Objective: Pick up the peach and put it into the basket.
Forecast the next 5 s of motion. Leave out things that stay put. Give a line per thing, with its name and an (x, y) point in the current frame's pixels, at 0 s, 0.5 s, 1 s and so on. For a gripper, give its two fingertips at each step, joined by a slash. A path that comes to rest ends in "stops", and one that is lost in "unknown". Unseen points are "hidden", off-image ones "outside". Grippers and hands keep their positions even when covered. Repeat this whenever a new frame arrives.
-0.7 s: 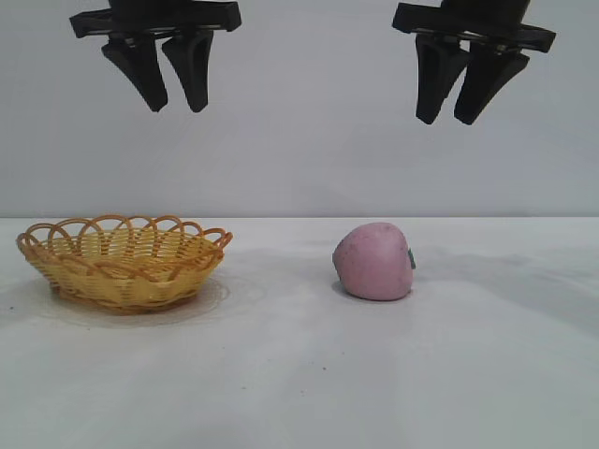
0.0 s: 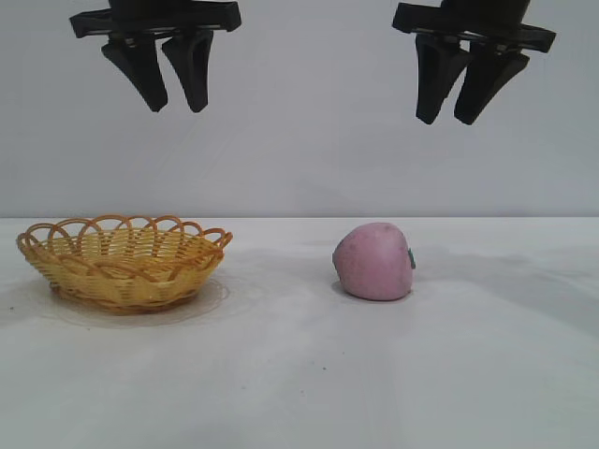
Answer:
yellow woven basket: (125, 265) (125, 265) (125, 265) (151, 268) (193, 275) (226, 283) (223, 300) stops
left gripper: (157, 110)/(197, 111) (110, 164)/(151, 167) (62, 218)/(104, 222) (59, 253)/(95, 252) (84, 276)/(113, 266) (100, 297)/(129, 277) (76, 316)/(143, 277) outside outside outside outside
right gripper: (426, 123)/(465, 123) (427, 124)/(466, 125) (427, 125)/(467, 126) (424, 124)/(464, 126) (417, 122)/(458, 126) (412, 120)/(453, 126) (412, 121)/(453, 126) (400, 138)/(441, 145) (388, 155)/(429, 164) (376, 171)/(418, 183) (368, 186)/(411, 197)

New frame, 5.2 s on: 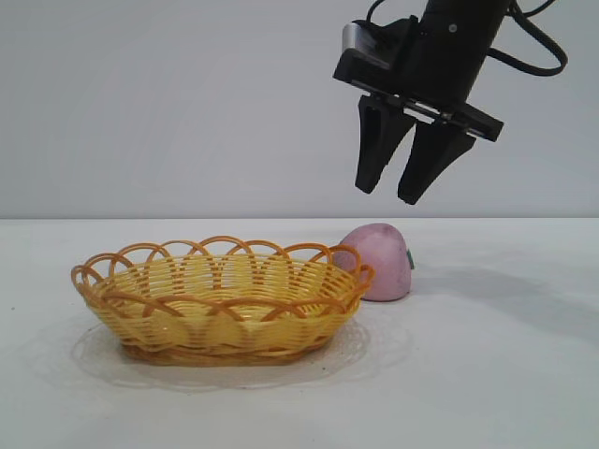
pink peach: (373, 262) (319, 254) (264, 247) (220, 249) (220, 284) (212, 285) stops
right gripper: (364, 192)/(408, 203) (311, 198)/(351, 201) (257, 204)/(294, 200) (214, 217)/(251, 211) (237, 238)/(287, 245) (396, 151)/(450, 158) (537, 190)/(595, 193) outside outside outside outside

